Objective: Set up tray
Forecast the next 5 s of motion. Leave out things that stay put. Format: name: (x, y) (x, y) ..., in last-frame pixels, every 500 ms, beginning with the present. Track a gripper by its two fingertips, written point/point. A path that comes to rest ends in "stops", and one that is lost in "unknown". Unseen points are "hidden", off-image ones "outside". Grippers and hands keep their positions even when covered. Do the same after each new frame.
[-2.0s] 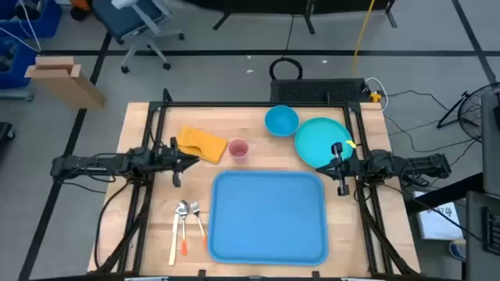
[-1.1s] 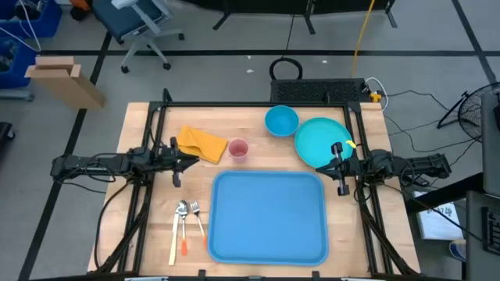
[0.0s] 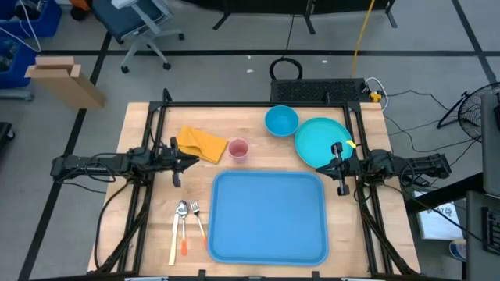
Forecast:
robot's right gripper: (316, 171)/(316, 171) (316, 171)/(316, 171) (316, 171)/(316, 171) (316, 171)/(316, 171) (320, 162)/(320, 162) (315, 141)/(315, 141) (328, 168)/(328, 158) (333, 172)/(336, 158) (334, 171)/(338, 158) (329, 170)/(331, 158) (323, 168)/(324, 162)

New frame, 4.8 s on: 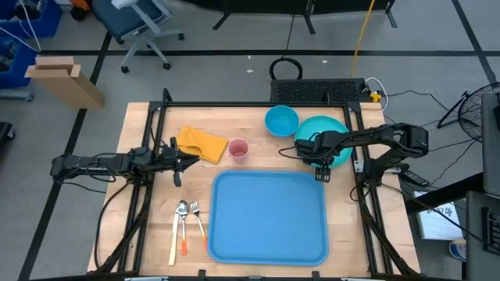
teal plate: (323, 142) (323, 137) (325, 129) (322, 123) (300, 151) (290, 182) (287, 201) (287, 211) (291, 218) (293, 223) (293, 224)
robot's right gripper: (323, 170)/(324, 160) (324, 162)/(324, 162) (331, 159)/(331, 159) (326, 149)/(326, 149) (311, 176)/(311, 176) (307, 212)/(307, 212) (304, 228)/(304, 228) (302, 243)/(302, 243) (307, 247)/(307, 247) (314, 255)/(311, 247) (314, 254)/(310, 244)

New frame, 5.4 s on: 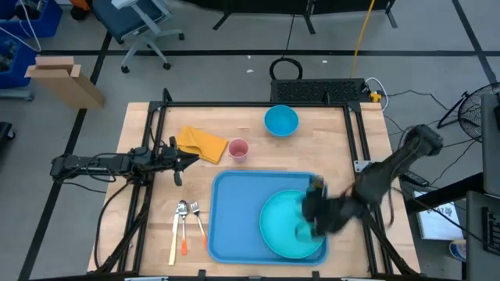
blue bowl: (281, 121) (281, 121) (281, 121) (281, 121) (281, 121) (281, 121) (281, 121) (289, 124) (305, 150) (306, 196) (300, 215)
robot's right gripper: (295, 209)/(295, 198) (281, 132)/(284, 125) (287, 105)/(294, 98) (287, 101)/(300, 90) (286, 114)/(298, 104) (287, 121)/(297, 111) (289, 120)/(295, 114) (298, 112)/(298, 112) (313, 132)/(313, 132) (301, 189)/(301, 189) (293, 207)/(293, 207)

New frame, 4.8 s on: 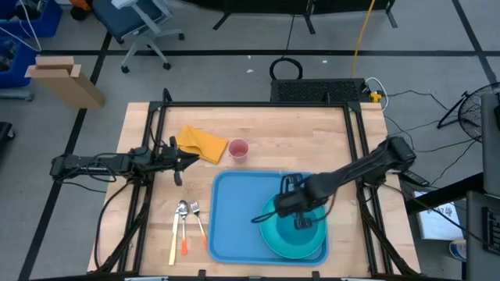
blue bowl: (302, 212) (298, 221) (296, 226) stops
robot's left gripper: (199, 156)/(200, 158) (199, 156)/(200, 158) (199, 156)/(200, 158) (199, 156)/(200, 159) (199, 157)/(200, 159) (200, 158)/(200, 160) (200, 157)/(200, 159) (203, 150)/(204, 153) (228, 139)/(228, 140) (243, 130)/(241, 147) (241, 136)/(239, 153)
robot's right gripper: (293, 203)/(293, 203) (290, 211)/(290, 211) (291, 209)/(291, 209) (291, 212)/(290, 206) (292, 205)/(289, 196) (297, 182)/(297, 182) (304, 166)/(304, 166) stops

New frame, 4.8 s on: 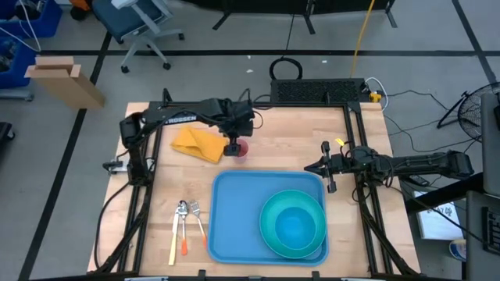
pink cup: (238, 151) (237, 150) (237, 152) (240, 157) (243, 191) (244, 197) (246, 194) (250, 192) (253, 190) stops
robot's left gripper: (241, 132)/(240, 150) (239, 140)/(237, 155) (239, 149)/(239, 150) (245, 150)/(245, 150) (253, 190)/(253, 190) (251, 192)/(251, 192) (253, 188)/(253, 188) (256, 187)/(256, 187) (261, 185)/(258, 189) (256, 174)/(250, 185) (240, 140)/(238, 155)

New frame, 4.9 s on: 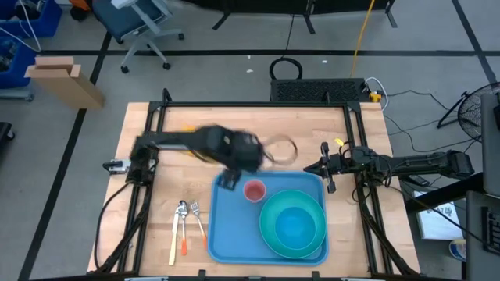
yellow cloth napkin: (201, 144) (201, 144) (201, 144) (201, 144) (201, 143) (201, 144) (202, 146) (206, 152) (216, 169) (232, 208) (240, 234)
robot's left gripper: (245, 153)/(240, 168) (211, 125)/(214, 136) (209, 147)/(208, 154) (214, 148)/(211, 164) (213, 151)/(208, 163) (212, 155)/(211, 159) (212, 153)/(212, 153) (219, 150)/(219, 151) (221, 164)/(221, 165) (225, 203)/(225, 204) (231, 245)/(231, 246)

